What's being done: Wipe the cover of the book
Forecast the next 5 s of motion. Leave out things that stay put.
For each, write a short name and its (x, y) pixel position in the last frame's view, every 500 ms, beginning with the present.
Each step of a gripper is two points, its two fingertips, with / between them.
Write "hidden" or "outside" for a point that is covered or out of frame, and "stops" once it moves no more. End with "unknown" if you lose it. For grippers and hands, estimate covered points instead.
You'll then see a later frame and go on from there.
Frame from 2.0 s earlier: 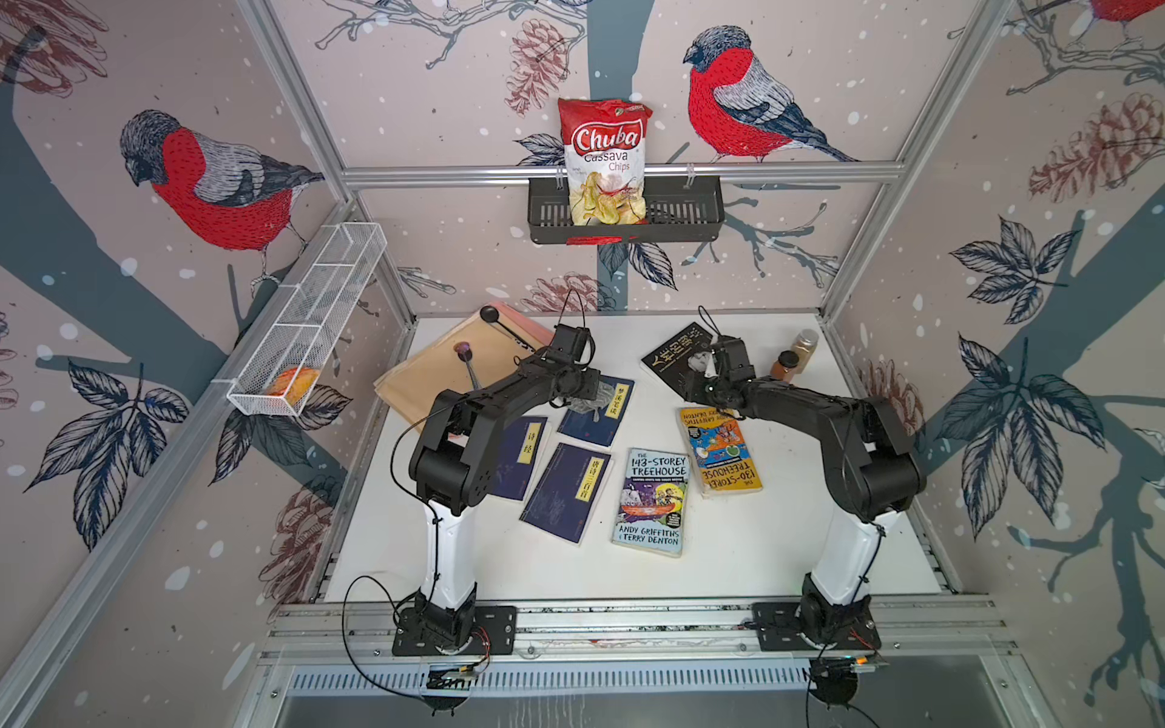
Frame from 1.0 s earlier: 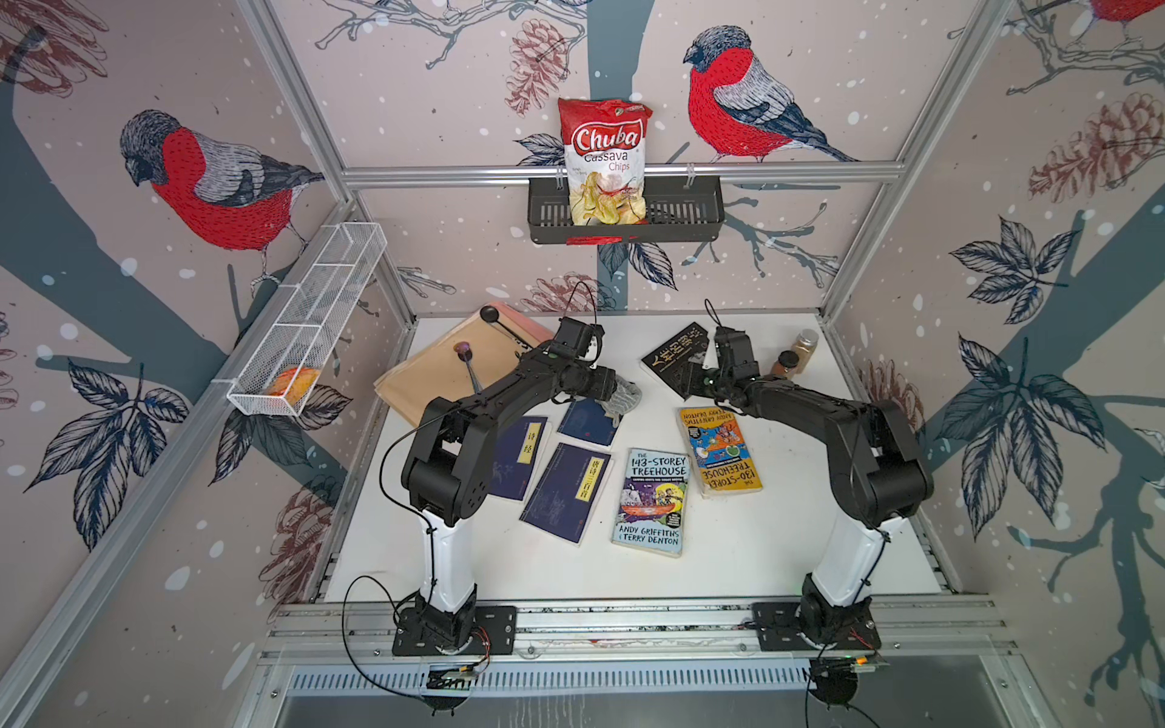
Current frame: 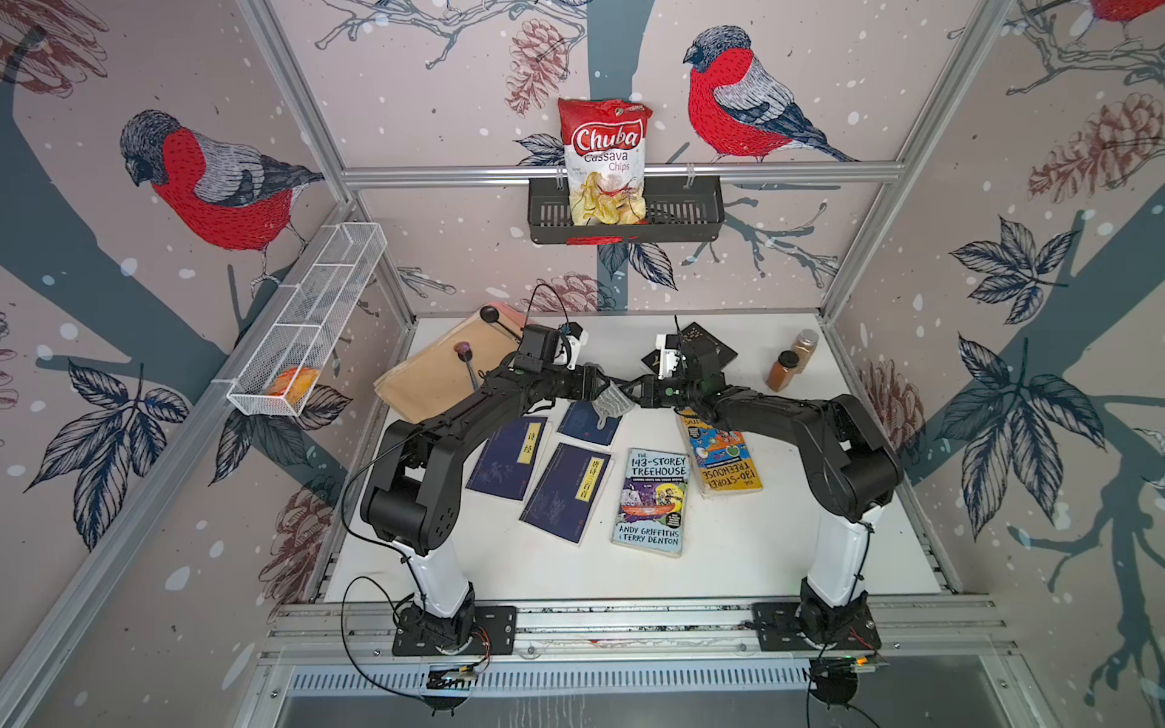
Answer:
grey striped cloth: (613, 402) (605, 403) (605, 403) (634, 403) (690, 415) (712, 437) (717, 438) stops
robot's left gripper: (586, 380)/(608, 382) (585, 379)/(604, 380) (592, 381)/(610, 383) (578, 371)/(595, 369) (576, 366)/(593, 363) (600, 364)/(617, 363) (630, 384)/(644, 385) (624, 408)/(637, 410) (614, 392)/(631, 395) (596, 388)/(615, 393) (629, 385)/(645, 389)
robot's right gripper: (618, 390)/(618, 390) (627, 391)/(641, 388) (612, 399)/(617, 396) (646, 412)/(646, 412) (707, 386)/(707, 386) (725, 424)/(727, 425) (708, 377)/(740, 382) (702, 370)/(730, 377) stops

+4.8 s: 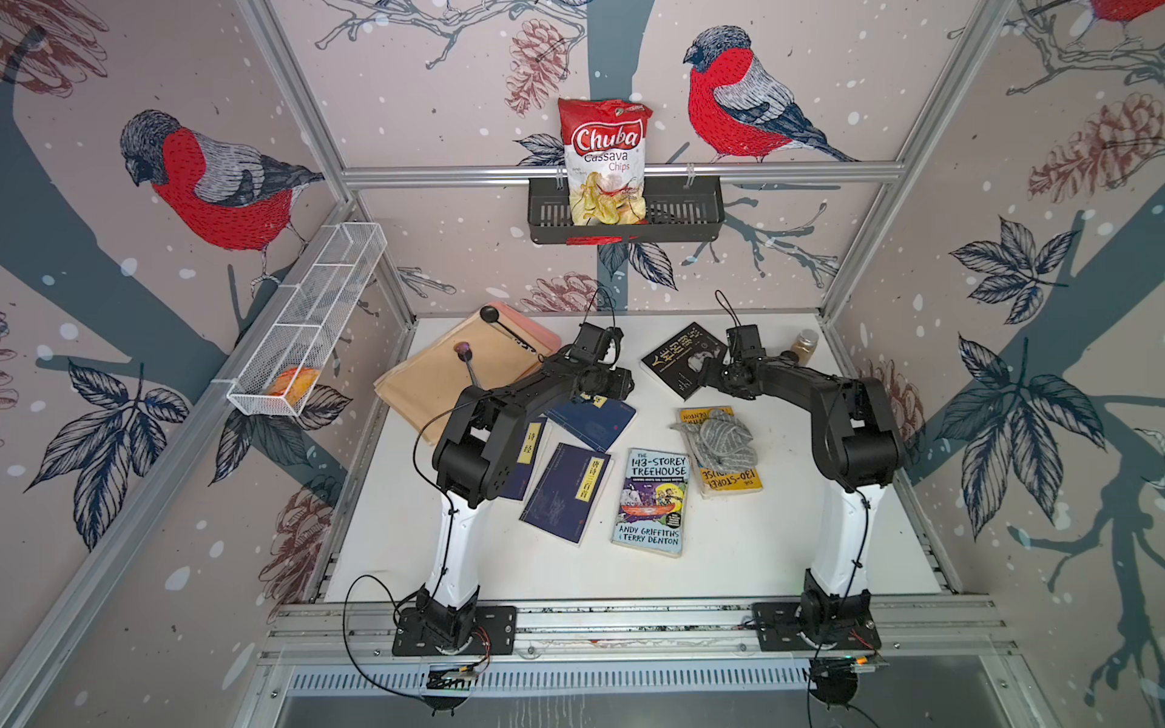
black book with gold lettering: (688, 360) (688, 360) (688, 360) (688, 360) (688, 360) (691, 362) (673, 371) (659, 383) (661, 386) stops
navy book with yellow label: (566, 491) (566, 491) (559, 499) (559, 499) (559, 499) (559, 499) (559, 499) (550, 510) stops
robot's left gripper: (614, 382)/(633, 386) (637, 398)/(650, 402) (625, 411)/(638, 414) (627, 366)/(646, 367) (636, 356)/(652, 353) (656, 362)/(662, 361) (647, 388)/(647, 388) (636, 411)/(636, 411) (643, 414)/(644, 414) (631, 398)/(644, 399) (626, 388)/(642, 389)
robot's right gripper: (699, 375)/(725, 383) (701, 376)/(727, 384) (700, 376)/(726, 384) (699, 374)/(724, 383) (695, 373)/(720, 381) (693, 372)/(717, 379) (681, 380)/(701, 382) (665, 395)/(684, 394) (659, 413)/(677, 411) (671, 396)/(696, 396) (666, 393)/(689, 393)

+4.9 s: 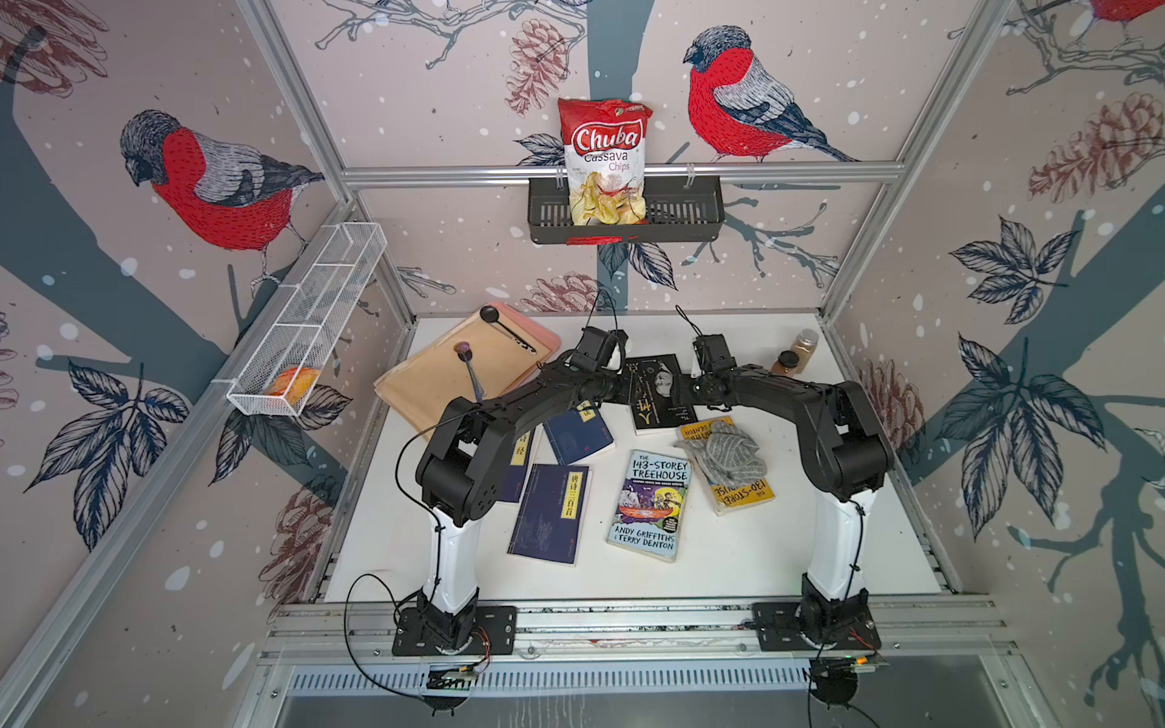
grey striped cloth: (730, 455) (730, 455) (731, 456) (732, 457) (729, 459) (703, 434) (655, 394) (636, 394) stops
black book with gold lettering: (659, 391) (644, 397) (638, 401) stops
robot's left gripper: (628, 389)/(644, 390) (623, 394)/(638, 396) (614, 395)/(629, 398) (609, 395)/(623, 398) (609, 396)/(624, 400) (612, 393)/(627, 398) (599, 399)/(616, 403) (590, 397)/(607, 400) (606, 394)/(622, 396) (615, 387)/(629, 388) (633, 386)/(633, 386)
robot's right gripper: (670, 392)/(694, 393) (649, 402)/(669, 400) (644, 409)/(665, 407) (677, 392)/(709, 390) (709, 445)/(743, 446) (710, 419)/(712, 420) (657, 362)/(659, 362) (652, 404)/(654, 404) (646, 412)/(648, 412) (650, 426)/(652, 426) (649, 412)/(651, 412)

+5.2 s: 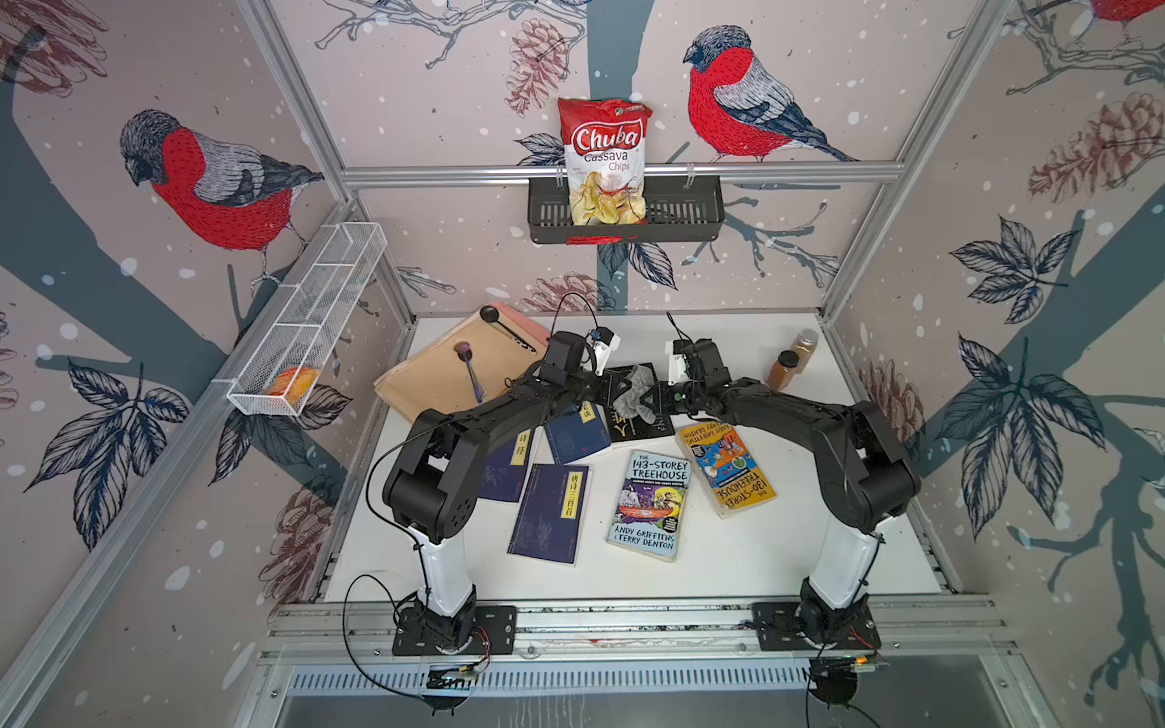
grey striped cloth: (635, 395) (644, 402) (649, 409) stops
robot's left gripper: (629, 385)/(630, 385) (646, 400)/(647, 400) (653, 414)/(654, 414) (652, 424)/(655, 426) (649, 404)/(663, 412) (629, 399)/(643, 404) (618, 394)/(632, 397) (622, 415)/(631, 416) (628, 422)/(635, 422) (628, 427)/(640, 428) (631, 420)/(646, 423)
robot's right gripper: (640, 400)/(642, 400) (645, 410)/(660, 413) (666, 397)/(680, 400) (662, 396)/(666, 397) (667, 405)/(667, 405) (671, 411)/(671, 411) (674, 409)/(674, 409) (662, 424)/(666, 423) (644, 438)/(661, 436) (652, 408)/(676, 411) (642, 404)/(667, 409)

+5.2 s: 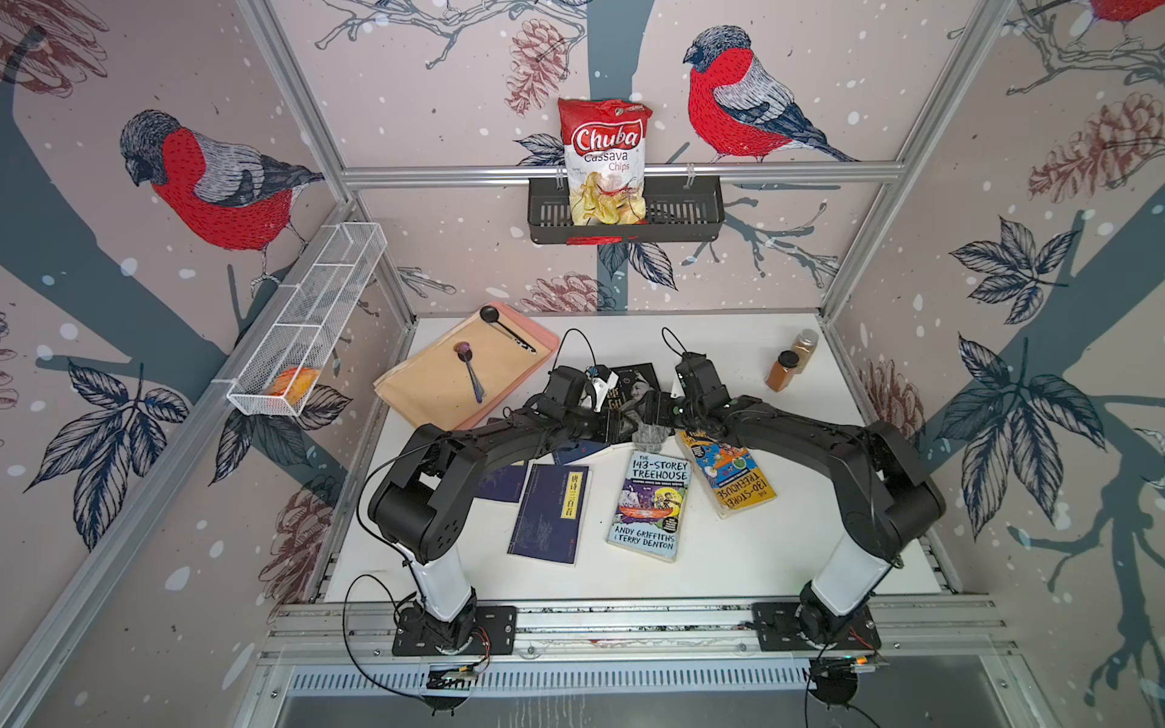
grey striped cloth: (646, 417) (643, 418) (641, 418) (648, 408) (652, 405) (651, 405) (648, 395) (646, 387) (643, 379) (635, 374) (628, 369)
robot's left gripper: (620, 424)/(636, 427) (587, 429)/(605, 429) (579, 427)/(597, 427) (583, 406)/(600, 406) (609, 384)/(623, 385) (607, 384)/(609, 384) stops
robot's right gripper: (636, 407)/(662, 411) (620, 417)/(651, 421) (623, 422)/(643, 424) (652, 412)/(654, 412) (655, 402)/(657, 402) (655, 422)/(656, 422) (642, 378)/(644, 378) (655, 420)/(657, 420) (642, 368)/(643, 369) (650, 412)/(651, 412) (629, 365)/(631, 365)

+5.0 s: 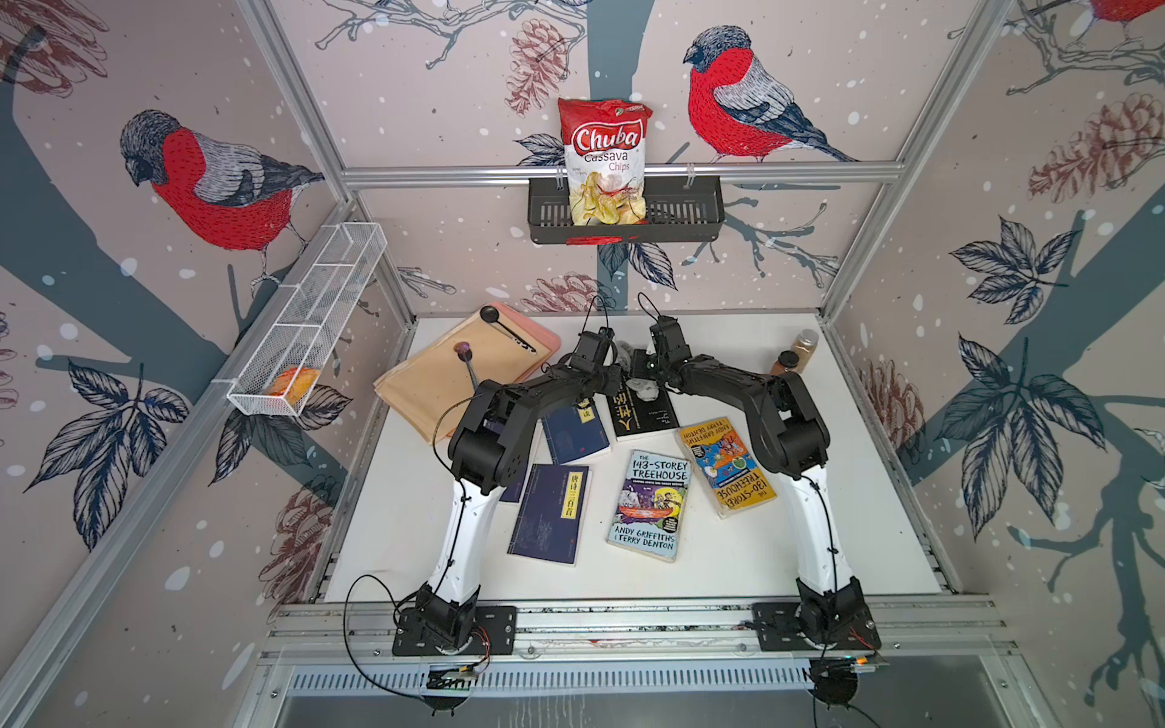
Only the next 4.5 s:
grey striped cloth: (628, 369) (650, 403) (641, 397) (631, 395) (627, 402) (624, 403) (627, 409) (630, 396) (626, 376) (626, 384)
robot's right gripper: (630, 366)/(632, 366) (651, 411)/(653, 411) (631, 369)/(633, 369) (636, 419)/(638, 419) (619, 378)/(621, 378) (614, 416)/(616, 416) (623, 410)/(624, 410) (626, 396)/(627, 397) (611, 371)/(612, 372) (624, 385)/(626, 385)

